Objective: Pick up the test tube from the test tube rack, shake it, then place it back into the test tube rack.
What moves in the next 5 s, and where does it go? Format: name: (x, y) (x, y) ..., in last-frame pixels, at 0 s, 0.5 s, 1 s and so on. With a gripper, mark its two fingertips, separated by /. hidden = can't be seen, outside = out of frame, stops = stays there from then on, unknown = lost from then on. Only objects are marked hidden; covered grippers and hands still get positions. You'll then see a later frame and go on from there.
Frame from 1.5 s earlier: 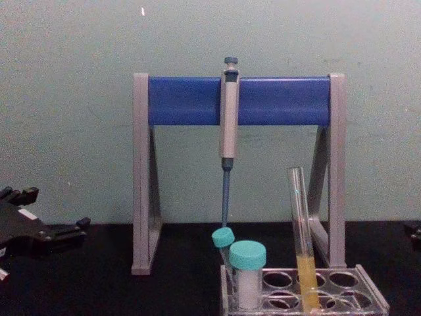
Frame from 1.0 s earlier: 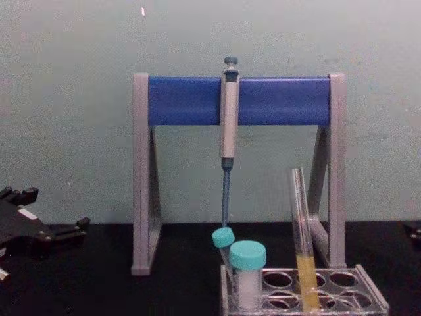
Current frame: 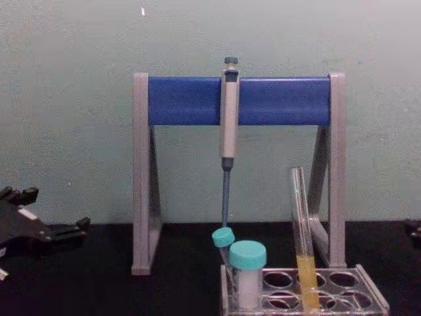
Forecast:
robot's right gripper: (410, 224)/outside (396, 198)/outside (343, 183)/(383, 160) (303, 203)/(339, 181) (284, 206)/(319, 187) (276, 208)/(310, 191) (276, 209)/(310, 193) (277, 208)/(309, 193) (284, 204)/(301, 196) (290, 202)/(299, 198) (290, 202)/(299, 198)

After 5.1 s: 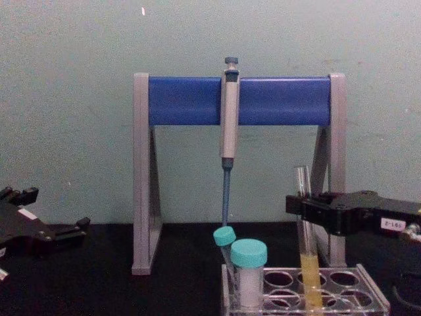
glass test tube with yellow liquid: (309, 248) (314, 215) (320, 183) (322, 158) (311, 166) (336, 186) (371, 184) (349, 151) (332, 153) (361, 173) (367, 166)
robot's right gripper: (290, 202)/(299, 198) (291, 177)/(299, 173) (305, 127)/(313, 123) (317, 112)/(325, 109) (292, 116)/(300, 111) (316, 142)/(321, 136) (371, 143)/(379, 136) (341, 107)/(350, 101) (308, 97)/(316, 94) (361, 126)/(367, 121) (354, 117)/(363, 111)

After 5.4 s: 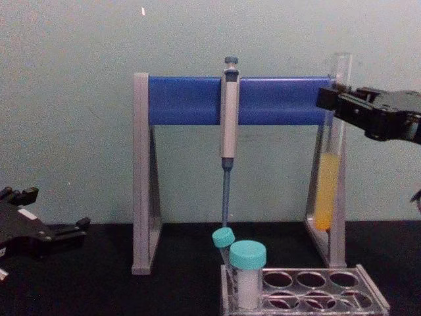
glass test tube with yellow liquid: (332, 142) (345, 160) (379, 170) (358, 151) (330, 149) (338, 161) (334, 172) (323, 187) (318, 204) (312, 219) (308, 230)
robot's right gripper: (320, 94)/(329, 90) (331, 97)/(337, 97) (369, 122)/(377, 117) (346, 105)/(357, 99) (313, 90)/(321, 87) (336, 110)/(344, 107) (321, 124)/(329, 120) (312, 140)/(319, 136) (306, 156)/(313, 152) (300, 171)/(307, 167) (294, 183)/(302, 179)

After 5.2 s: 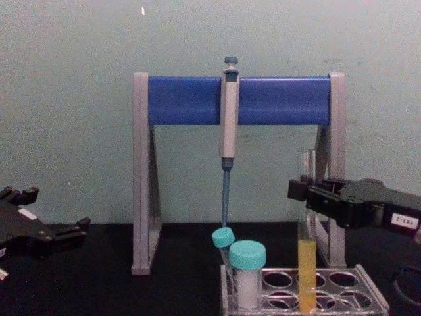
glass test tube with yellow liquid: (307, 234) (306, 240) (305, 245) (304, 250) stops
robot's right gripper: (293, 186)/(300, 182) (289, 195)/(296, 191) (288, 201)/(295, 197) (287, 203)/(294, 199) (287, 203)/(295, 198) (278, 207)/(300, 193) (275, 210)/(305, 191) (304, 141)/(339, 129) (359, 180)/(408, 167) (366, 227)/(414, 216) (366, 226)/(414, 214)

